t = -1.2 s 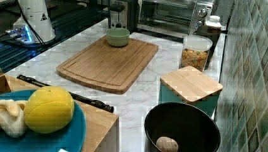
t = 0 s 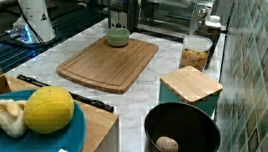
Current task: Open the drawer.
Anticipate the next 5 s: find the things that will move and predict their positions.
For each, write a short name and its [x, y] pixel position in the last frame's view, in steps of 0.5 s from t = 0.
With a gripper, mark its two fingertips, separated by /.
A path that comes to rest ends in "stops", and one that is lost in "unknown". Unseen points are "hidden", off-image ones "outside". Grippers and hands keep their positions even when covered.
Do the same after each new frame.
wooden drawer with black handle: [33, 124] [33, 124] [33, 124] [33, 124] [33, 124] [33, 124] [33, 124] [33, 124] [38, 120] [49, 110] [60, 101]
black robot gripper: [94, 8]/[125, 12] [82, 30]/[112, 29] [70, 52]/[98, 45] [59, 72]/[86, 61] [53, 83]/[81, 72] [55, 89]/[83, 78] [60, 92]/[90, 82] [64, 98]/[93, 88] [71, 98]/[98, 89] [79, 89]/[106, 82] [88, 80]/[114, 74]

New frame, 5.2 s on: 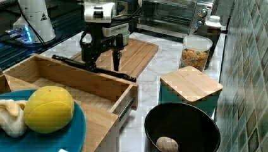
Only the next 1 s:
wooden drawer with black handle: [64, 97] [75, 88] [82, 82]
black robot gripper: [92, 77]/[117, 71] [100, 68]/[122, 62] [106, 63]/[125, 57]

